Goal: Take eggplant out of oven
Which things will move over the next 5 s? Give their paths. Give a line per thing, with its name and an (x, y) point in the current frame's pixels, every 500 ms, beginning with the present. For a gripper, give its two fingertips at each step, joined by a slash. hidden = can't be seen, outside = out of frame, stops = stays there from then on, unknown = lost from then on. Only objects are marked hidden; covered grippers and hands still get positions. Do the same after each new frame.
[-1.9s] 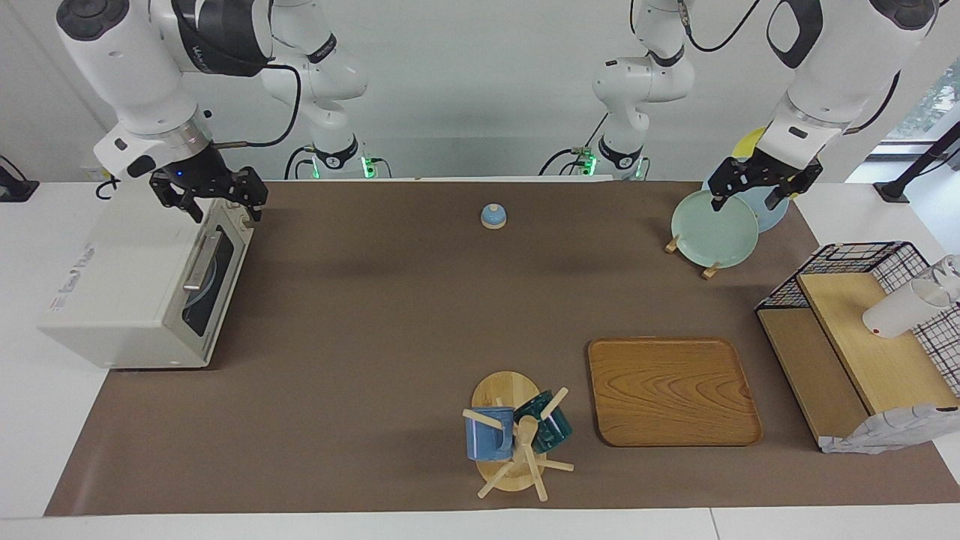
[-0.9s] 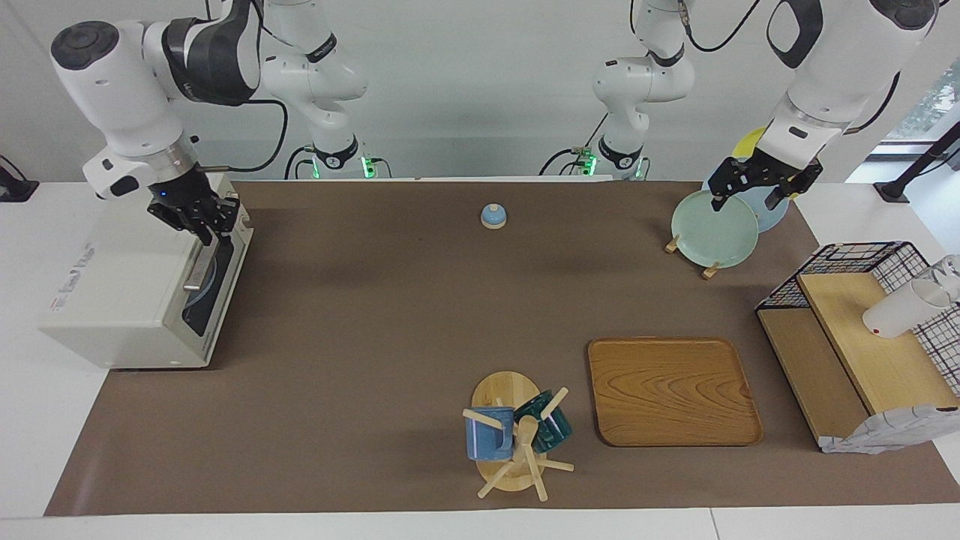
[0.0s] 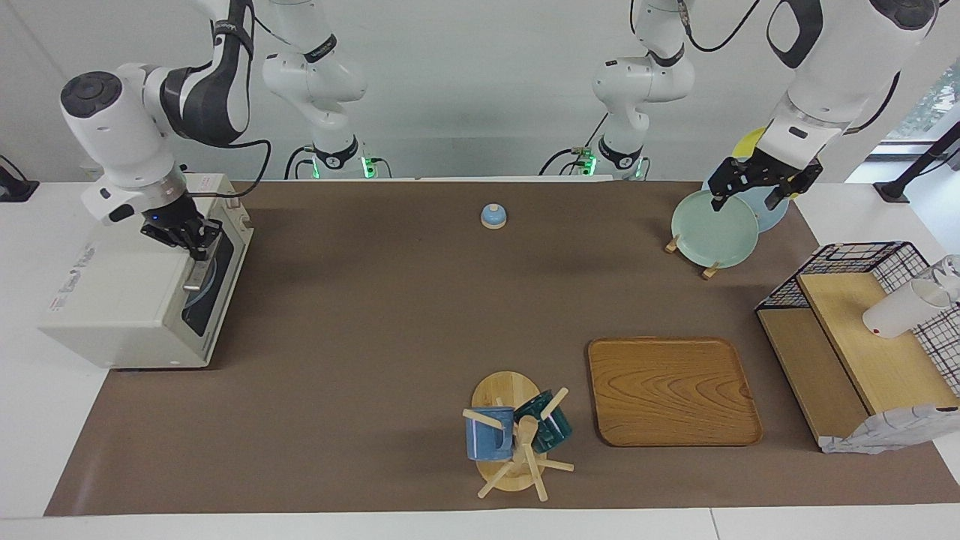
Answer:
oven door with glass window: (216, 280) (229, 283) (255, 295) (262, 303) stops
light blue plate: (204, 280) (204, 280) (204, 280) (208, 280) (209, 280) (211, 281) (216, 281) (257, 284) (315, 277) (413, 280) (486, 286)
dark purple eggplant: hidden (183, 280) (200, 278) (210, 279) (211, 279) (211, 281) (214, 281) (246, 290) (301, 286) (401, 287) (482, 287)
robot's right gripper: (200, 256)/(200, 256) (250, 270)/(251, 270) (295, 304)/(295, 304) (303, 314)/(303, 314) (302, 300)/(308, 300) (249, 282)/(278, 283) (249, 288)/(271, 287) (299, 273)/(300, 273) (389, 257)/(390, 257) (508, 273)/(509, 273) (529, 282)/(532, 282)

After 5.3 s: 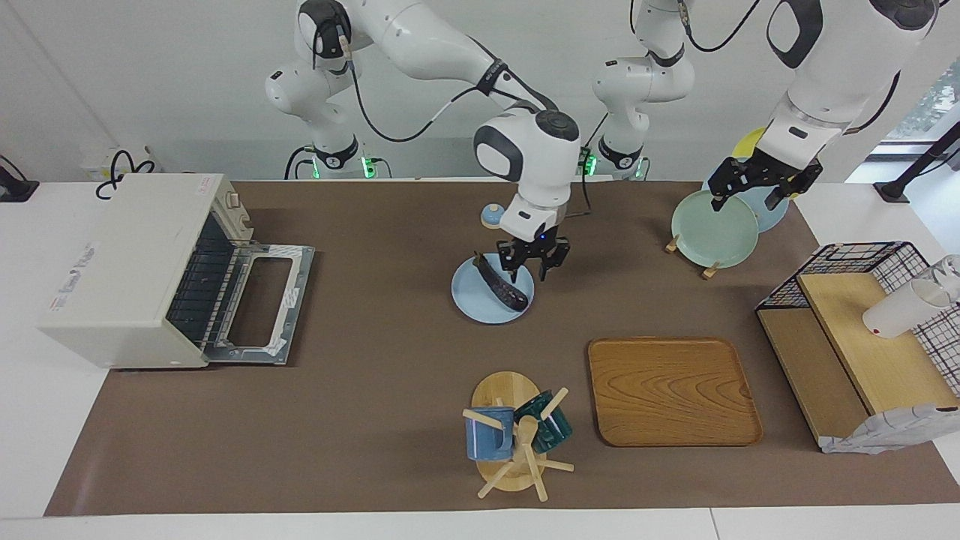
oven door with glass window: (262, 303) (262, 303) (262, 303) (262, 303) (256, 297) (239, 286) (225, 282) (218, 281) stops
dark purple eggplant: (501, 283) (500, 286) (496, 287) (495, 287) (496, 288) (498, 289) (498, 289) (516, 298) (624, 341) (684, 384) (681, 400)
robot's left gripper: (719, 207)/(769, 205) (718, 207)/(768, 205) (680, 211)/(730, 210) (541, 227)/(585, 229) (482, 274)/(520, 275) (473, 281)/(510, 281) (482, 282)/(493, 282) (509, 290)/(519, 289) (633, 327)/(643, 326) (669, 373)/(679, 371) (657, 378)/(681, 377)
robot's right gripper: (516, 282)/(540, 281) (374, 271)/(374, 271) (317, 293)/(317, 293) (307, 296)/(307, 296) (303, 291)/(303, 290) (261, 264)/(262, 264) (212, 244)/(212, 244) (250, 217)/(250, 217) (246, 225)/(267, 223) (223, 220)/(276, 214) (219, 219)/(272, 214)

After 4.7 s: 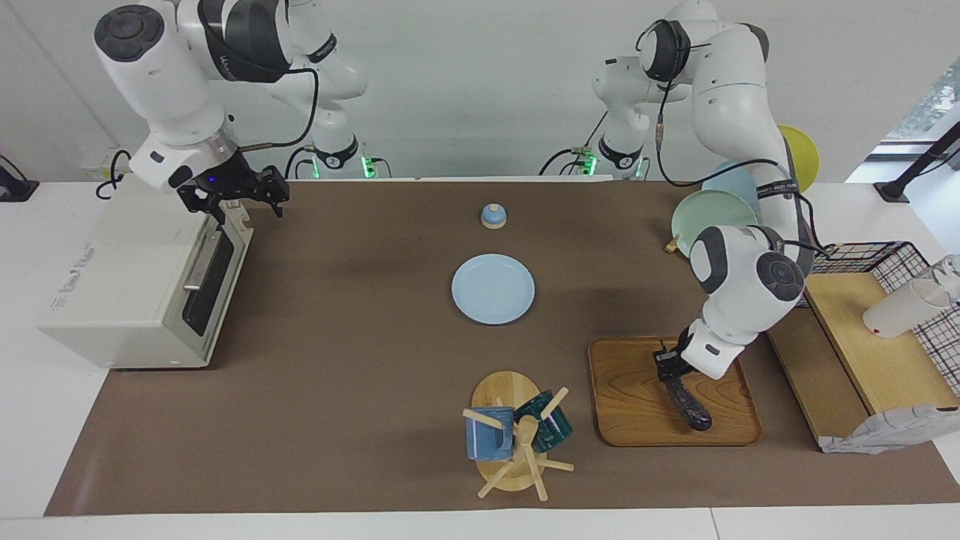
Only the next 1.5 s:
robot's left gripper: (664, 378)/(674, 378) (658, 377)/(696, 375) (691, 317)/(735, 314) (716, 225)/(765, 222)

